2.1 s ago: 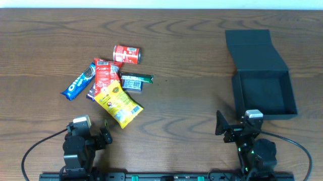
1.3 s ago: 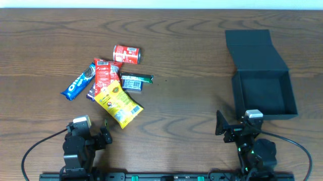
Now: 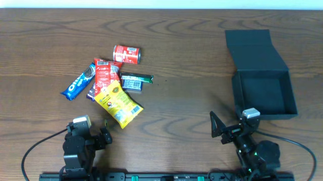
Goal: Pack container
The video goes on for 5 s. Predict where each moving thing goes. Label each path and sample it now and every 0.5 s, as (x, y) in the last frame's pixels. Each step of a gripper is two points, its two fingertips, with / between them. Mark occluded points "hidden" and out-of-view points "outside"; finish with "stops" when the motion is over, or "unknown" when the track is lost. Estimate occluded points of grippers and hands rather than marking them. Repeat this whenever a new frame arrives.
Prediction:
black box with open lid: (261, 75) (261, 75) (261, 75) (257, 74) (237, 65) (203, 52) (179, 52) (178, 56) (178, 56) (178, 56) (175, 56)
robot's right gripper: (212, 113)/(236, 106) (218, 84)/(245, 80) (217, 86)/(241, 86) (231, 89)/(237, 89) (220, 80)/(220, 80) (180, 61)/(180, 61) (157, 66)/(157, 66) (145, 66)/(166, 68) (147, 44)/(173, 42) (200, 55)/(222, 55) (201, 74)/(202, 74)

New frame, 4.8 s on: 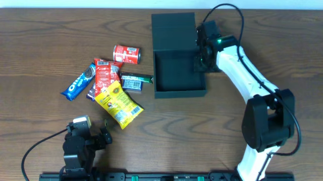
black box with open lid: (178, 56) (170, 57) (167, 59) (170, 58) stops
green snack bar: (136, 77) (132, 77) (127, 77) stops
robot's left gripper: (81, 126)/(105, 121) (81, 126)/(105, 121) (81, 126)/(105, 121) (81, 126)/(105, 121) (81, 126)/(105, 121) (81, 126)/(105, 121) (81, 126)/(105, 121) (81, 126)/(105, 121) (81, 126)/(105, 121) (83, 121)/(106, 116) (75, 95)/(101, 92)
robot's right gripper: (193, 68)/(209, 68) (196, 75)/(196, 75) (189, 78)/(189, 78) (195, 78)/(195, 78) (196, 77)/(196, 77) (196, 77)/(196, 77) (194, 77)/(199, 77) (187, 50)/(212, 49) (203, 18)/(233, 16) (202, 18)/(231, 15) (187, 46)/(211, 35)

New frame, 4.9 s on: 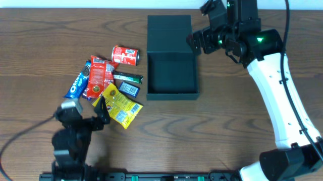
red snack bag: (101, 77) (101, 77) (101, 77) (101, 77) (101, 76) (98, 75) (102, 82) (103, 85) (104, 85) (102, 80) (118, 64)
robot's left gripper: (77, 101)/(102, 98) (81, 64)/(107, 65) (92, 73)/(114, 74) (91, 77)/(113, 80) (99, 76)/(102, 76) (94, 63)/(94, 63) (91, 52)/(106, 52) (89, 75)/(112, 76) (96, 80)/(115, 82) (103, 78)/(106, 78) (101, 62)/(103, 62)
robot's right gripper: (187, 39)/(212, 28) (196, 64)/(219, 48) (203, 72)/(225, 56) (203, 72)/(225, 55) (203, 71)/(225, 54) (203, 70)/(225, 53) (202, 65)/(225, 47) (202, 65)/(225, 48) (202, 65)/(225, 48) (202, 64)/(225, 47) (203, 58)/(228, 42)

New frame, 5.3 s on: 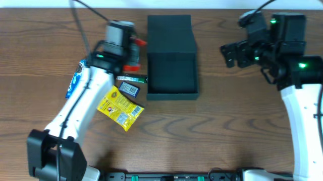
red snack bag: (129, 54) (153, 69) (163, 77) stops
robot's left gripper: (128, 49)/(130, 49) (163, 68)/(164, 69) (161, 74)/(163, 74) (165, 63)/(167, 63) (167, 78)/(167, 78) (166, 83)/(166, 83) (160, 79)/(161, 79) (157, 56)/(158, 56) (108, 65)/(109, 65) (116, 99)/(116, 99) (108, 112)/(125, 99)
robot's right gripper: (223, 48)/(251, 39) (247, 43)/(276, 43) (246, 45)/(275, 45) stops

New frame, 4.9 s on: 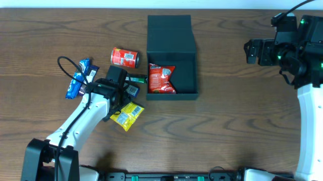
yellow snack bag: (119, 107) (119, 107) (120, 107) (119, 106) (120, 89) (136, 70) (153, 73) (161, 73) (161, 74) stops
robot's left gripper: (108, 111)/(124, 99) (108, 115)/(126, 99) (112, 115)/(128, 101) (118, 110)/(123, 106) (116, 90)/(120, 88) (144, 63)/(148, 64) (160, 71)/(163, 72) (159, 71)/(163, 71) (159, 76)/(163, 76) (154, 65)/(174, 67) (165, 63)/(166, 63)

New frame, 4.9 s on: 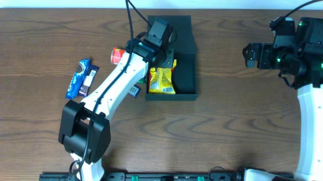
robot's left gripper: (166, 58)/(166, 58) (164, 75)/(164, 75) (164, 80)/(165, 80) (157, 54)/(157, 54) (121, 45)/(122, 44) (128, 52)/(128, 52) (125, 56)/(128, 32) (125, 53)/(128, 28) (120, 61)/(123, 39) (121, 62)/(126, 41) (121, 68)/(127, 50)

